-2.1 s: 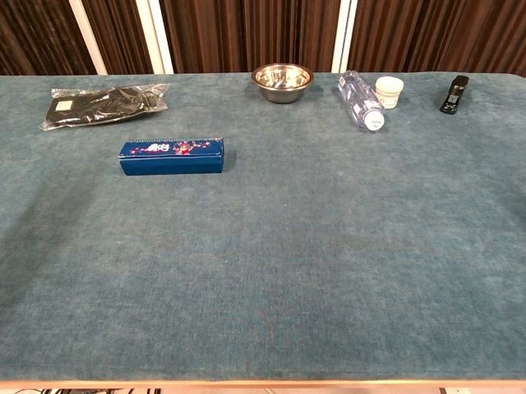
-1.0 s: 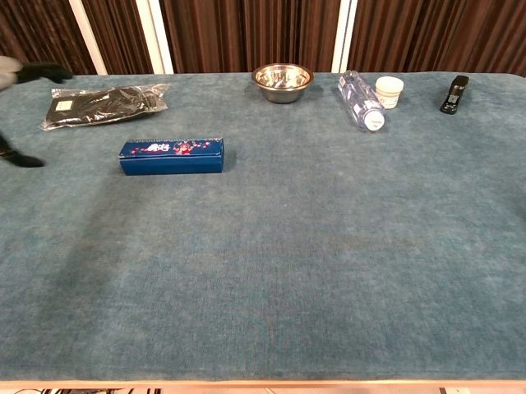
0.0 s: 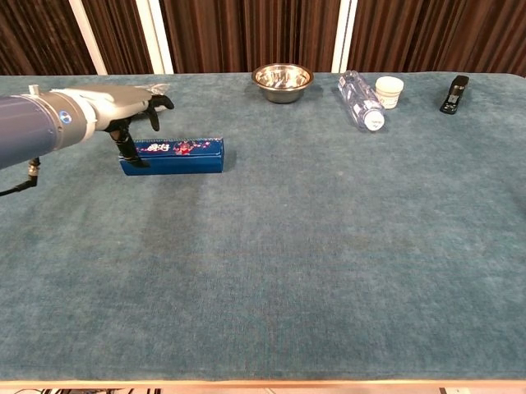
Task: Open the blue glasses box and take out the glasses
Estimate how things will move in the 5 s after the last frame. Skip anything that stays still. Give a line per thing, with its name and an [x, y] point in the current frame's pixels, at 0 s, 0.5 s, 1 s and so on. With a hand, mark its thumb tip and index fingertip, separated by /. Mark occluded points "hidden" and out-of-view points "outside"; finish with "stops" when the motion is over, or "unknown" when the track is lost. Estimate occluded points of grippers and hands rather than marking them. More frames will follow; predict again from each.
blue glasses box: [172, 157] [172, 157] [172, 157] [173, 156] [173, 155] [173, 153] stops
silver and black robot hand: [148, 165]/[157, 130] [159, 161]/[165, 138] [164, 160]/[168, 140] [165, 157]/[169, 139] [166, 152]/[169, 137] [165, 143]/[167, 130] [161, 129]/[163, 115] [157, 124]/[158, 108] [145, 139]/[152, 117] [129, 168]/[141, 139] [124, 175]/[135, 149]

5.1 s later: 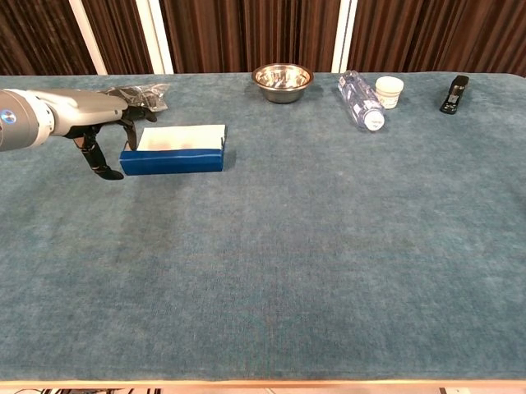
blue glasses box: [175, 150] [172, 152] [167, 159] [166, 168] [167, 175] [174, 182] [179, 185] stops
wire-framed glasses: hidden hidden hidden hidden [191, 172] [199, 172] stops
silver and black robot hand: [122, 176]/[134, 151] [119, 183]/[129, 156] [120, 201]/[133, 170] [143, 214]/[158, 184] [171, 219]/[185, 191] [193, 217]/[205, 192] [205, 211]/[209, 190] [213, 203]/[207, 187] [213, 195]/[220, 167] [209, 186]/[236, 142] [215, 186]/[242, 143]

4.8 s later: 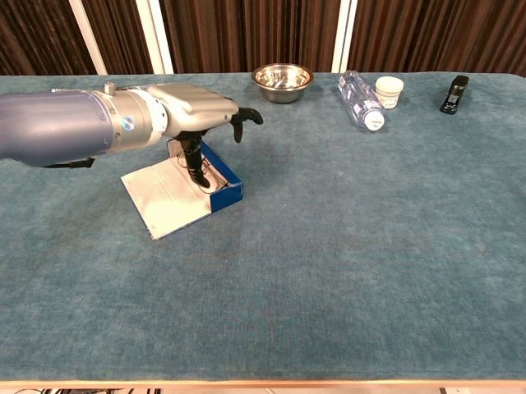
blue glasses box: [181, 186] [181, 186] [192, 182] [195, 177] [198, 173] [198, 173] [199, 173] [203, 173] [210, 175] [205, 179] [189, 186]
wire-framed glasses: [202, 171] [202, 171] [208, 164] [210, 159] [209, 156] [210, 156] [210, 155] [210, 155] [211, 155] [205, 160] [187, 165]
silver and black robot hand: [209, 185]/[238, 142] [225, 186]/[250, 145] [241, 172]/[259, 135] [236, 159]/[248, 124] [230, 150]/[239, 121] [220, 148]/[224, 129] [221, 149]/[219, 134] [224, 148]/[219, 136] [224, 147]/[216, 136] [217, 151]/[208, 140] [199, 155]/[190, 143]

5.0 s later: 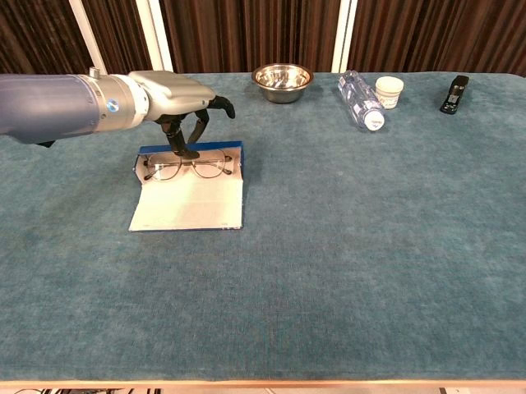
blue glasses box: [189, 186] [174, 180] [170, 169] [171, 166] [176, 158] [177, 164] stops
wire-framed glasses: [187, 165] [169, 167] [167, 179] [166, 189] [173, 181] stops
silver and black robot hand: [199, 155]/[190, 143] [180, 149]/[170, 136] [176, 139]/[168, 125] [178, 138]/[170, 124] [182, 128]/[174, 115] [171, 138]/[197, 96] [179, 140]/[188, 106] [148, 159]/[144, 137] [137, 165]/[152, 136] [145, 176]/[154, 159] [162, 174]/[166, 164]

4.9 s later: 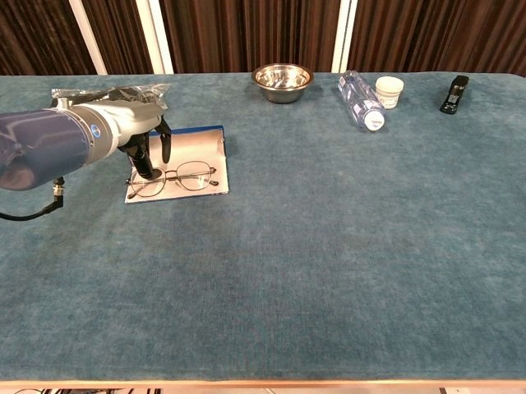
wire-framed glasses: [171, 180] [171, 180] [171, 180] [171, 180] [171, 180] [170, 180] [173, 179] [181, 184] [180, 199] [180, 207] [183, 215]
silver and black robot hand: [161, 173]/[165, 163] [166, 177]/[169, 168] [168, 176]/[171, 169] [172, 176]/[173, 171] [174, 175]/[175, 170] [174, 176]/[174, 172] [176, 174]/[176, 170] [180, 180]/[181, 177] [176, 194]/[177, 190] [176, 202]/[177, 198] [182, 209]/[184, 203]

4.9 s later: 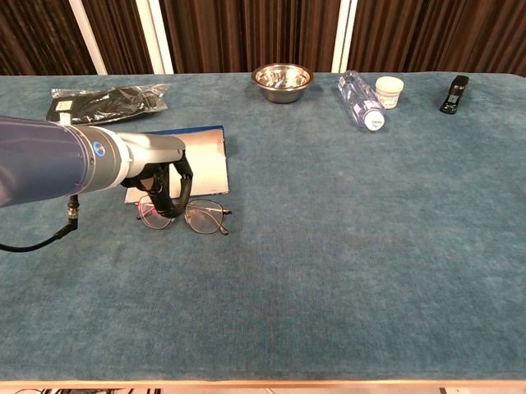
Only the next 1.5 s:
silver and black robot hand: [182, 209]/[182, 206] [182, 209]/[190, 189] [169, 203]/[189, 156] [118, 182]/[160, 79]

